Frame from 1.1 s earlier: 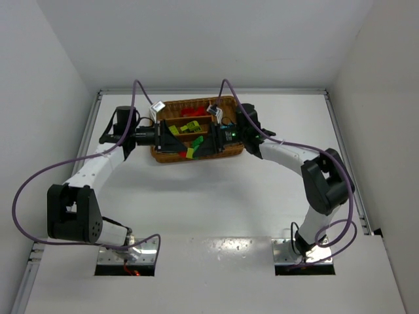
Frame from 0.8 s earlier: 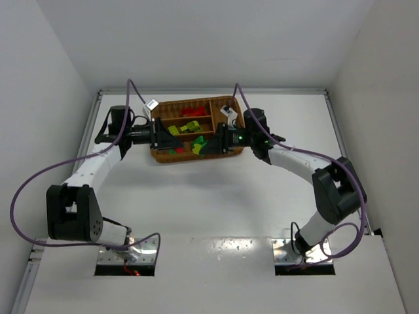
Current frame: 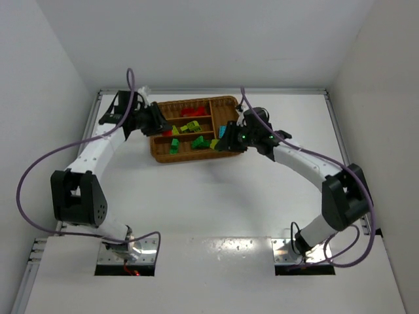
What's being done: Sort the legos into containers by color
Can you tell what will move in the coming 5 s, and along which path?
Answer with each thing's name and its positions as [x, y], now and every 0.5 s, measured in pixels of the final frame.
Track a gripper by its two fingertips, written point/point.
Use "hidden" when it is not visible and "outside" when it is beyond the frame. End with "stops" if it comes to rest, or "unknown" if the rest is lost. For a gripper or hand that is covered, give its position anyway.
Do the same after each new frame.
red lego brick: [167, 133] [170, 110] [171, 115] hidden [171, 115] [171, 115] hidden hidden hidden hidden hidden
lime lego brick: [214, 144] [227, 143] [228, 143] [213, 144] [206, 147] [205, 148] [197, 141] hidden hidden [176, 127] [176, 127]
dark green lego brick: [219, 145] [231, 145] [232, 145] [218, 145] [212, 147] [211, 148] [216, 151] hidden hidden hidden hidden
robot's left gripper: [166, 131]/[172, 128] [166, 108]/[173, 106] [164, 107]/[178, 102] [187, 125]/[199, 127] [206, 150]/[205, 154] [207, 152]/[206, 155] [204, 148]/[204, 150] [184, 122]/[189, 122] [170, 120]/[177, 118] [165, 125]/[182, 122] [133, 118]/[152, 110]
robot's right gripper: [217, 147]/[222, 148] [230, 147]/[236, 147] [231, 147]/[238, 147] [216, 147]/[221, 147] [210, 150]/[214, 149] [207, 154]/[211, 153] [211, 154]/[215, 153] [231, 150]/[237, 149] [236, 148]/[243, 148] [230, 139]/[237, 138] [195, 141]/[201, 139]

